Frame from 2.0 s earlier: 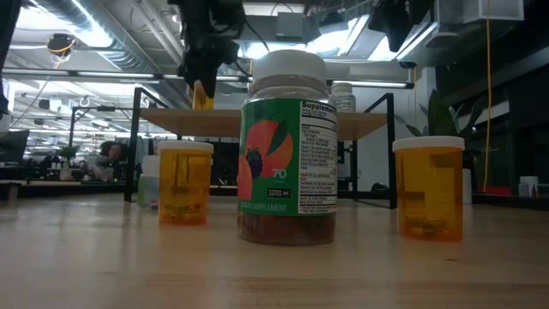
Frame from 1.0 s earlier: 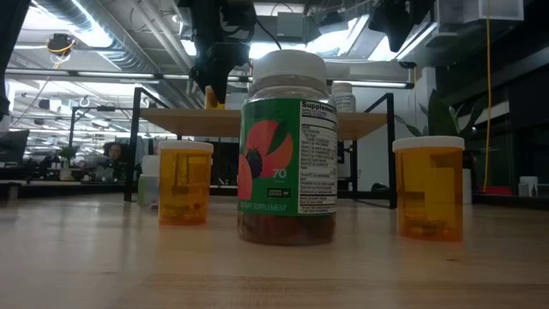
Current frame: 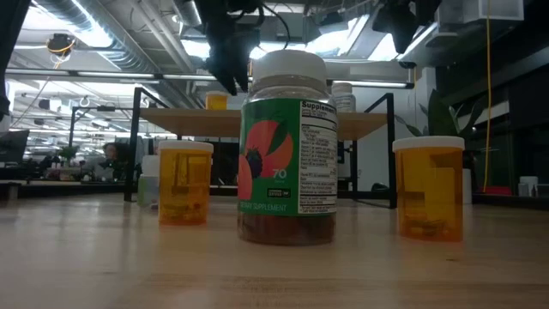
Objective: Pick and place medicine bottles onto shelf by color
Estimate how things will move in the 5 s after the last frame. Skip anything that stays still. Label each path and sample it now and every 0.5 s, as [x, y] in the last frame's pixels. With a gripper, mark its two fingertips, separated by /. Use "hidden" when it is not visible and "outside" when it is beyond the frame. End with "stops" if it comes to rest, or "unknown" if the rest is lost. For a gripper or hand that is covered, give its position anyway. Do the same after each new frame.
amber pill bottle with white cap: [430, 188] [430, 188] [430, 188] [430, 188] [430, 188] [421, 188] [388, 152] [355, 115] [322, 79] [320, 91] [319, 96]
robot's left gripper: [236, 94]/[246, 90] [208, 41]/[209, 22] [188, 11]/outside [186, 10]/outside [186, 11]/outside [186, 11]/outside [187, 13]/outside [187, 13]/outside [188, 13]/outside stops
robot's right gripper: [423, 26]/[403, 53] [445, 29]/[415, 55] [446, 54]/[392, 81] [446, 99]/[385, 121] [450, 170]/[389, 176] [429, 174]/[388, 176] [400, 54]/[367, 67] [338, 22]/[327, 28] [318, 78]/[316, 83] [317, 80]/[316, 87] [307, 49]/[307, 58]

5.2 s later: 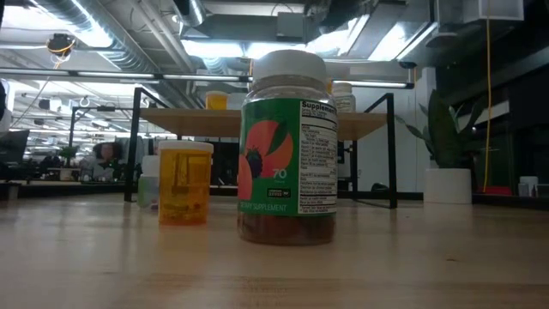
small clear bottle with white cap: [151, 182] [151, 182] [151, 182] [151, 182] [151, 182] [151, 182] [151, 182] [150, 179] [168, 110] [192, 77] [190, 90]
robot's left gripper: [189, 14]/[184, 0] [186, 19]/[184, 4] [139, 74]/[134, 72] [138, 123]/[122, 128] [172, 104]/[161, 89] [163, 147]/[157, 142] [159, 176]/[153, 182] [157, 179]/[155, 181] [174, 76]/[172, 73] [195, 77]/[196, 75] [188, 97]/[189, 94]
robot's right gripper: [329, 20]/[328, 33] outside outside [434, 23]/[429, 39] [430, 29]/[425, 45] stops

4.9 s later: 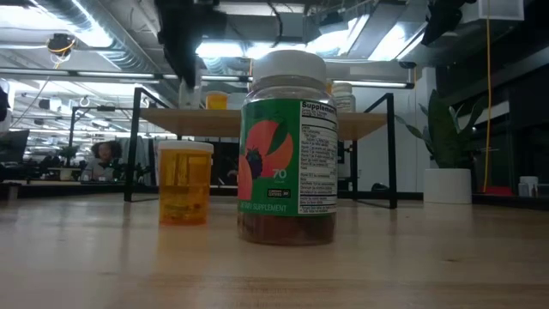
robot's left gripper: [192, 91]/[193, 88] [193, 99]/[195, 96] [207, 97]/[211, 94] [226, 48]/[230, 41] [174, 13]/outside [158, 5]/outside stops
robot's right gripper: [431, 30]/[425, 45] [431, 30]/[425, 45] [431, 30]/[425, 45] outside/[419, 24] outside [307, 79]/[298, 90] [256, 124]/[252, 131] [249, 153]/[245, 156] [250, 170]/[248, 171] [256, 172]/[255, 172] [260, 104]/[257, 110]

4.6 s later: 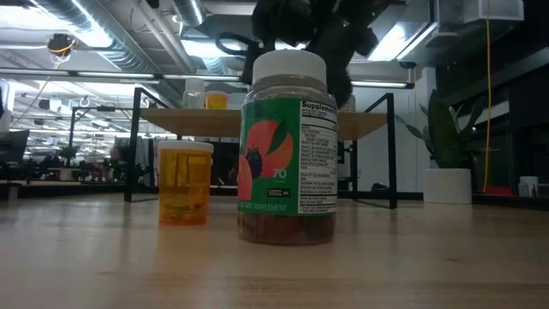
robot's right gripper: [260, 166]/[258, 168] [265, 77]/[260, 85] [273, 18]/[270, 24] [265, 69]/[265, 72] [268, 88]/[268, 91] [264, 87]/[264, 91] [266, 92]/[267, 95] [267, 94]/[267, 98] [266, 99]/[266, 102] [264, 97]/[265, 102] [261, 55]/[265, 66]

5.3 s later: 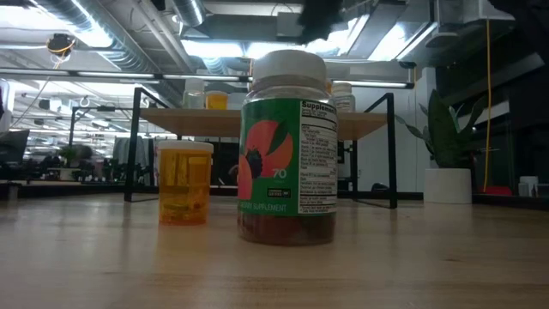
large supplement bottle with green label: [287, 149] [287, 149] [287, 149] [287, 149] [287, 149] [287, 149] [287, 148] [283, 148] [280, 147] [282, 143] [304, 124]
robot's left gripper: [166, 9]/outside [162, 7]/outside [156, 30]/[154, 20] [163, 72]/[161, 63] stops
robot's right gripper: [298, 22]/[298, 43] outside/[375, 24] [452, 34]/[426, 69] [392, 62]/[372, 88] [330, 5]/[294, 35] outside/[245, 31] [292, 53]/[268, 81] [298, 48]/[269, 81] [290, 32]/[263, 69] [297, 28]/[267, 69] [283, 76]/[260, 106]

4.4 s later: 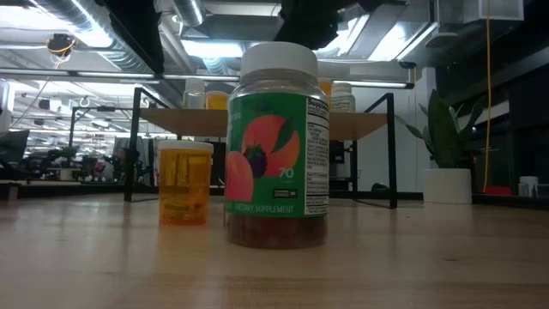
large supplement bottle with green label: [277, 147] [299, 128] [322, 110] [344, 91] [323, 76] [302, 60] [280, 45] [278, 66] [275, 88] [274, 94] [273, 96]
robot's right gripper: [298, 21]/[268, 64] [286, 78]/[261, 107] [280, 87]/[266, 105] [340, 54]/[325, 59] outside outside [280, 25]/[287, 32] [278, 70]/[284, 79] [274, 73]/[278, 84] [270, 70]/[274, 82] [270, 70]/[274, 82]

